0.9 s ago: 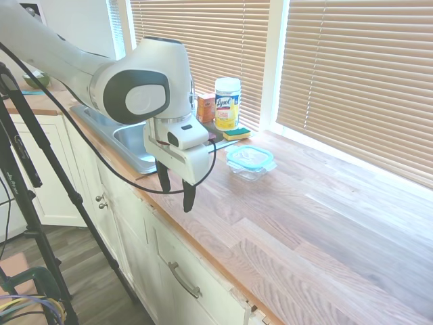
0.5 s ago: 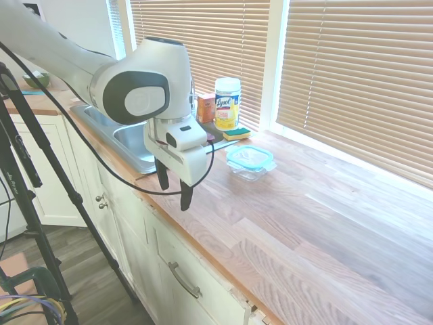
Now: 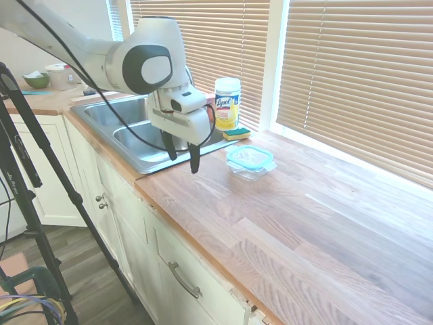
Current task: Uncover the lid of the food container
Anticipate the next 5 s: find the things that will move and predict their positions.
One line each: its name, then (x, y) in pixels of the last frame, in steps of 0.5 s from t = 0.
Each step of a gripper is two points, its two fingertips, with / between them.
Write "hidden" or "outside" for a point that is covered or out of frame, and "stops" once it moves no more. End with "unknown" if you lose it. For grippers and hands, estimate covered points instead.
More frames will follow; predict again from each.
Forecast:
gripper: (196, 168)/(177, 158) (217, 147)/(201, 142) (231, 141)/(216, 141) (245, 148)/(230, 151) (246, 149)/(230, 153) (241, 149)/(231, 151) (235, 140)/(232, 141) (242, 119)/(242, 120) (256, 107)/(256, 107) (225, 133)/(224, 134) (228, 142)/(222, 146)

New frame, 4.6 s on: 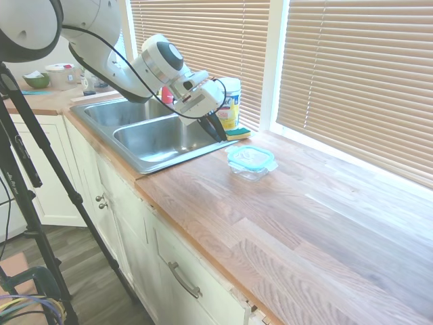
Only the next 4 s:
clear lid with blue rim: (251, 158) (251, 158) (251, 158) (251, 158) (251, 158) (251, 157) (253, 152) (260, 140) (276, 139)
gripper: (223, 137)/(222, 138) (230, 142)/(223, 146) (233, 140)/(221, 148) (242, 141)/(230, 149) (240, 144)/(230, 152) (238, 147)/(233, 151) (238, 141)/(237, 142) (249, 121)/(249, 121) (281, 106)/(281, 106)

